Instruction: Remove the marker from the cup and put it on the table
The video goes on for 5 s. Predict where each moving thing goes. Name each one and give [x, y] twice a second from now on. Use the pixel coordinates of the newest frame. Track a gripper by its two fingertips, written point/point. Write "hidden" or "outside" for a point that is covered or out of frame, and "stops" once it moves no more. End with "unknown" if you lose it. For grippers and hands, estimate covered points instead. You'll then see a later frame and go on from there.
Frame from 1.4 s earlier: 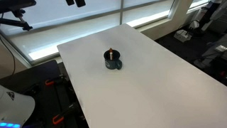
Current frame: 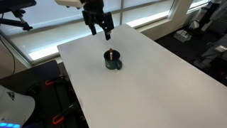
orange and white marker: [111, 56] [111, 56] [111, 56] [111, 56] [111, 56] [110, 56] [108, 56] [108, 54] [115, 45] [131, 52] [126, 75]
gripper: [108, 38]/[95, 34] [115, 40]/[102, 38] [116, 40]/[104, 40] [116, 48]/[105, 48] [114, 56]/[106, 56] [114, 58]/[106, 57] [110, 58]/[107, 58] [109, 56]/[107, 56] [115, 41]/[113, 41] [138, 51]/[135, 50] [128, 77]/[126, 75]

